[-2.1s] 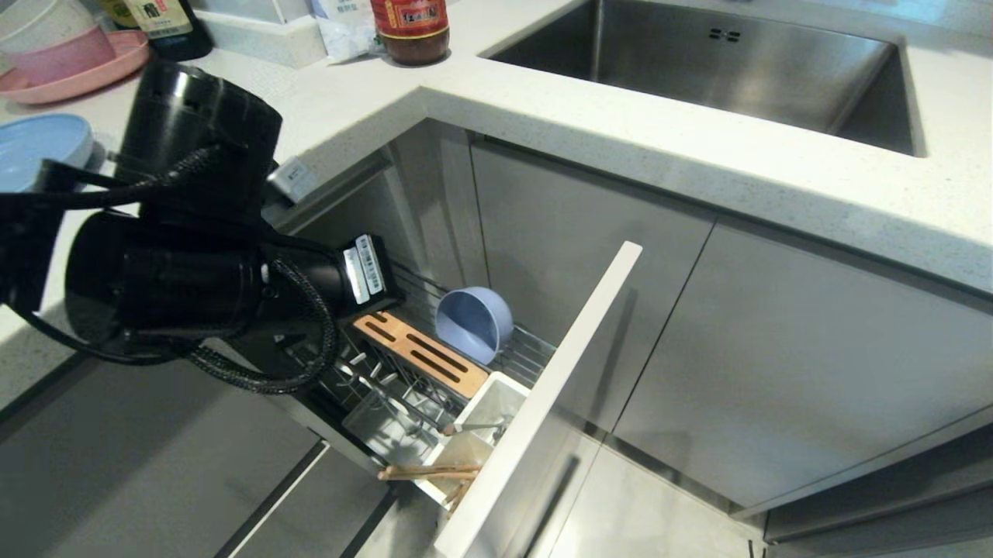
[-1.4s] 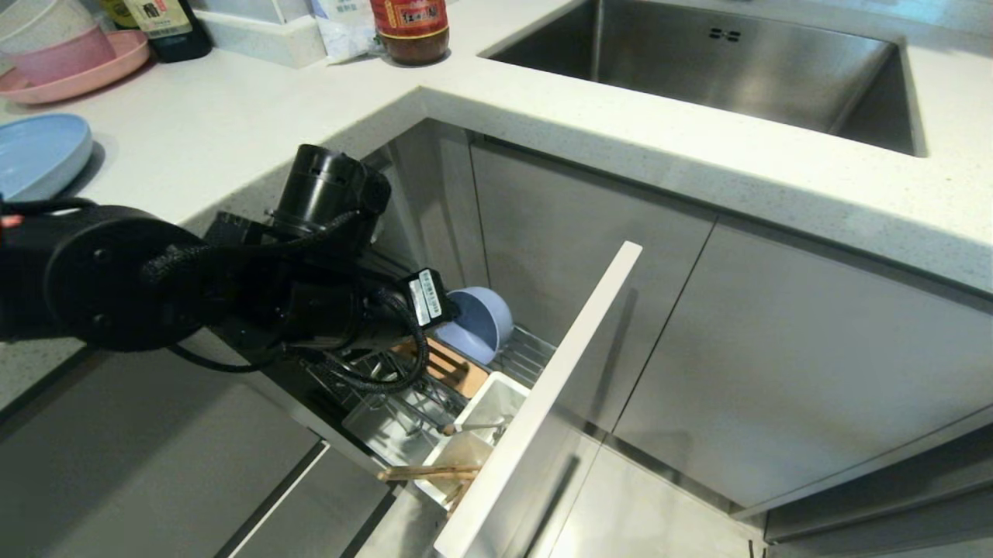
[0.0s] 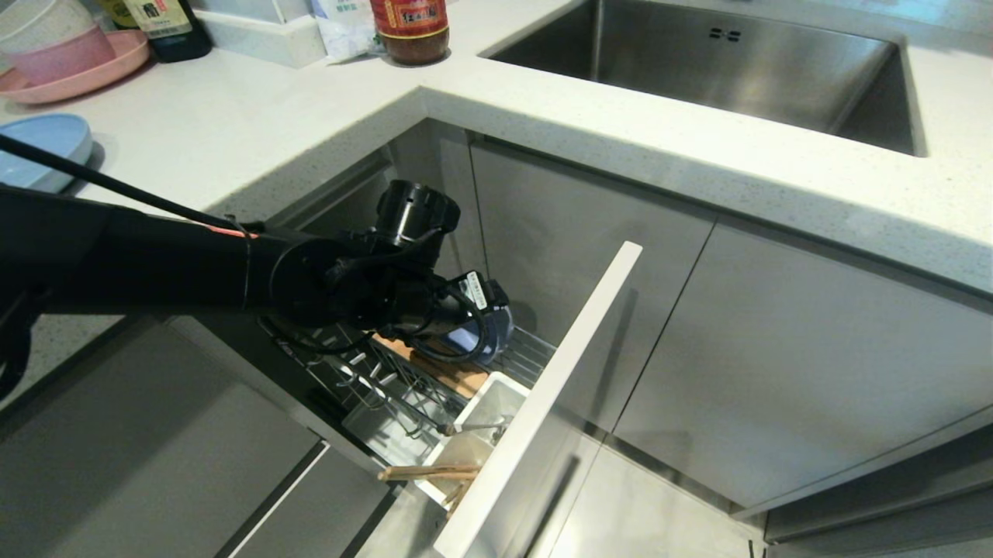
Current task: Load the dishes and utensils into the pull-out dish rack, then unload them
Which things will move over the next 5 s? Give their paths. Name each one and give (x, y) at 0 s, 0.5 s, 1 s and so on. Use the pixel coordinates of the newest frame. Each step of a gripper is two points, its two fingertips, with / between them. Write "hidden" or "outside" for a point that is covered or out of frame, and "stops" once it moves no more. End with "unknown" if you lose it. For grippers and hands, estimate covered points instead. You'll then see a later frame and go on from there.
blue bowl: (473, 324) (473, 324) (473, 324) (462, 316) (450, 308) (424, 290) (419, 264) (280, 133) (64, 58) hidden hidden
robot's left gripper: (445, 325)/(510, 300) (452, 321)/(514, 295) (454, 321)/(507, 298) (480, 308)/(482, 307) (479, 304)/(481, 303) (466, 276)/(467, 275) (468, 251)/(469, 250) (354, 119)/(355, 118) outside outside outside

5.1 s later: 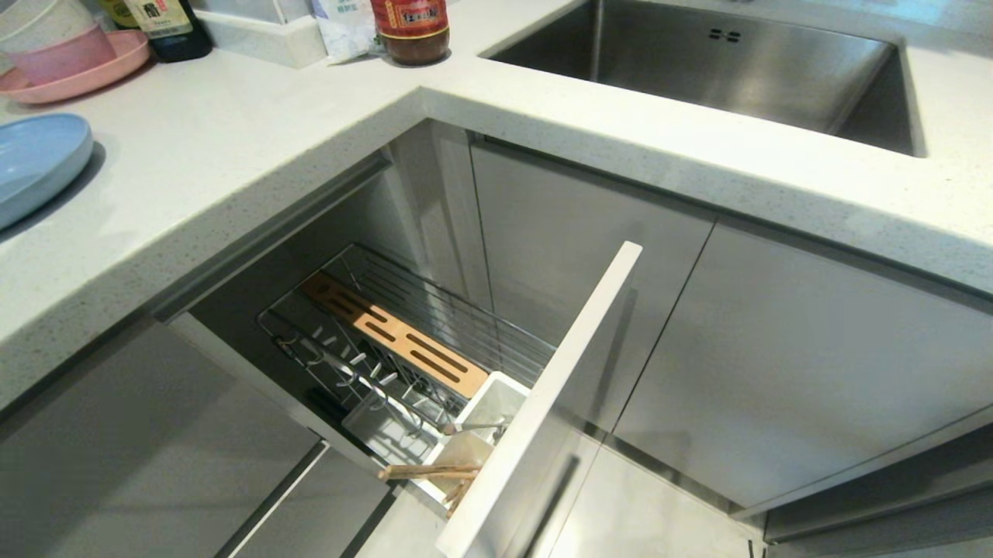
blue bowl: hidden hidden hidden hidden hidden (2, 181) (3, 167) (4, 160) stops

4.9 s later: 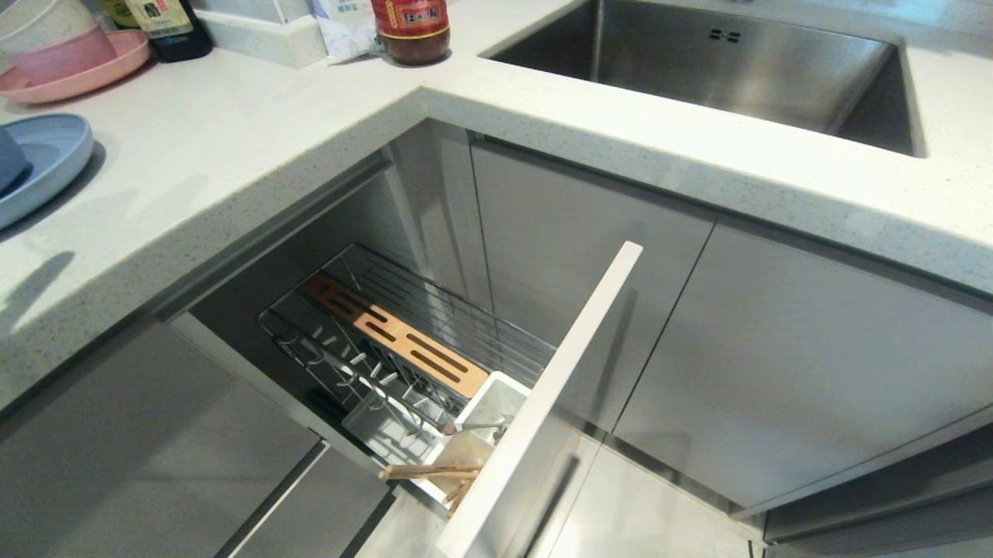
robot's left gripper: outside (137, 102)/(137, 101) (308, 293)/(309, 293) (335, 398)/(350, 401) (340, 442)/(401, 461) (345, 476)/(419, 509) (354, 489)/(431, 524) (358, 491)/(436, 524) (360, 489)/(437, 521) (389, 501)/(416, 513) (407, 512)/(413, 514)

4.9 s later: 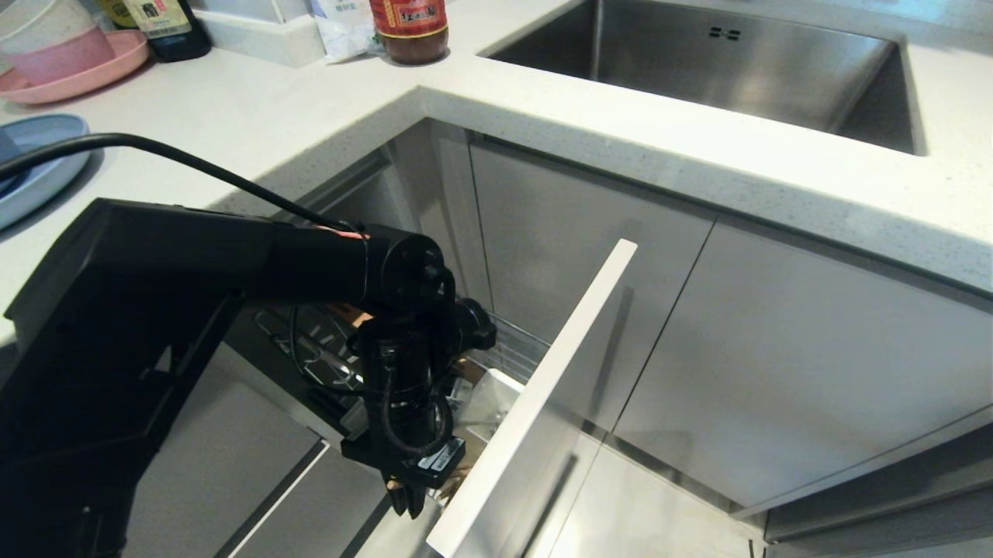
pair of wooden chopsticks: (434, 476) (424, 479) (405, 473) (381, 462) (357, 439) (328, 403) (252, 336) (150, 151) hidden hidden hidden
robot's left gripper: (407, 511)/(413, 514) (393, 523)/(400, 526) (367, 517)/(374, 521) (339, 514)/(346, 518) (315, 499)/(322, 504) (286, 475)/(293, 480) (199, 425)/(205, 430) (103, 294)/(108, 295) outside outside outside

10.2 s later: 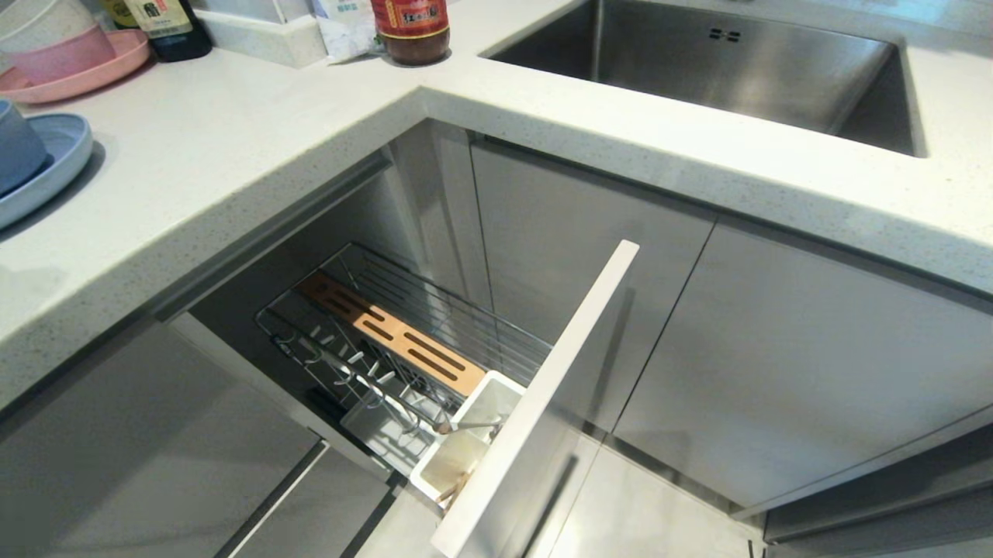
robot's left gripper: outside outside outside outside (229, 149)/(231, 148) (335, 267)/(358, 260) (340, 399)/(407, 362) (380, 471)/(458, 430) (410, 469)/(486, 428) (417, 458)/(492, 417) (419, 453)/(494, 411)

